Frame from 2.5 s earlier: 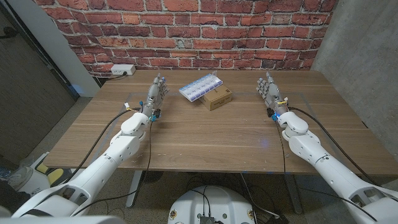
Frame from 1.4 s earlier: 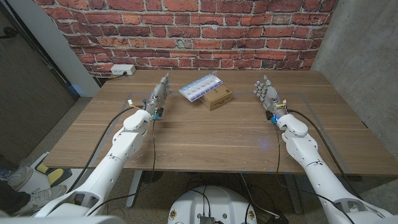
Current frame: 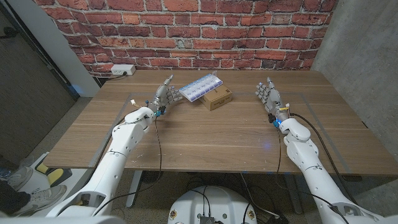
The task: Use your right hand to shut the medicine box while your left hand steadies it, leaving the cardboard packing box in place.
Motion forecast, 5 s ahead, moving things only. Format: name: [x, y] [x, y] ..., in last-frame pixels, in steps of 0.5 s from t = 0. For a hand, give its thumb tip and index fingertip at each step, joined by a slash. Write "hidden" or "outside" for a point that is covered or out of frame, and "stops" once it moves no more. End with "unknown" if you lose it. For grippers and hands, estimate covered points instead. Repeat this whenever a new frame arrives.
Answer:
blue and purple pill organizer: [201, 87] [201, 87] [202, 87] [202, 88] [203, 88] [203, 87] [203, 86] [204, 86] [207, 86] [209, 85] [212, 86]
left robot hand: [172, 75]/[174, 87] [175, 77]/[181, 90] [178, 78]/[186, 92] [183, 79]/[189, 93] [187, 83]/[191, 93] [188, 88]/[192, 93] [189, 88]/[193, 93] [191, 87]/[195, 92] [194, 85]/[197, 90] [196, 83]/[198, 89] [198, 83]/[200, 88]

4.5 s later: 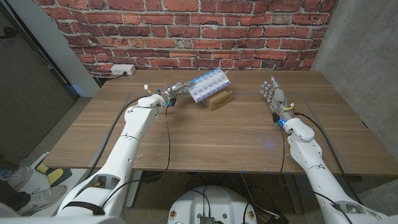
blue and purple pill organizer: [209, 85] [212, 86] [217, 88] [220, 89] [221, 90] [221, 91] [223, 90] [225, 90] [227, 88] [228, 89] [230, 90]
left robot hand: [196, 83]/[198, 89] [198, 83]/[200, 88] [202, 83]/[203, 87] [205, 83]/[205, 87] [206, 83]/[206, 87] [207, 83]/[207, 87] [209, 82]/[209, 86] [212, 82]/[211, 85] [214, 80]/[213, 84] [217, 81]/[215, 85] [218, 82]/[216, 85]
right robot hand: [272, 77]/[265, 83] [271, 76]/[262, 83] [269, 76]/[261, 84] [268, 77]/[258, 86] [266, 78]/[254, 90] [264, 77]/[250, 92] [261, 78]/[247, 94] [260, 78]/[246, 94] [257, 81]/[246, 96] [255, 85]/[245, 98] [253, 86]/[244, 99]

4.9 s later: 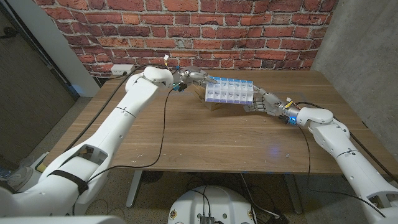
blue and purple pill organizer: [229, 90] [230, 88] [231, 85] [232, 83] [233, 82] [234, 82] [235, 80] [234, 74] [235, 74] [235, 78] [234, 83]
left robot hand: [218, 82]/[216, 86] [218, 80]/[216, 84] [218, 78]/[217, 82] [218, 78]/[217, 81] [219, 78]/[218, 82] [220, 78]/[219, 82] [220, 75]/[219, 79] [220, 70]/[218, 74] [220, 70]/[218, 74] [219, 74]/[218, 78] [219, 78]/[218, 81]
right robot hand: [253, 86]/[244, 99] [252, 87]/[244, 98] [251, 89]/[243, 97] [252, 88]/[244, 95] [256, 85]/[249, 91] [259, 82]/[254, 88] [266, 76]/[254, 86] [266, 75]/[250, 90] [265, 75]/[246, 90] [270, 74]/[247, 90] [266, 74]/[245, 90]

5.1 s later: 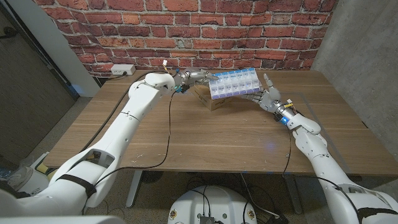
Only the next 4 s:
right robot hand: [265, 74]/[244, 90] [257, 78]/[243, 91] [253, 82]/[243, 91] [256, 79]/[245, 89] [258, 78]/[247, 88] [265, 75]/[248, 87] [270, 74]/[250, 85] [272, 74]/[253, 81] [272, 73]/[253, 78]

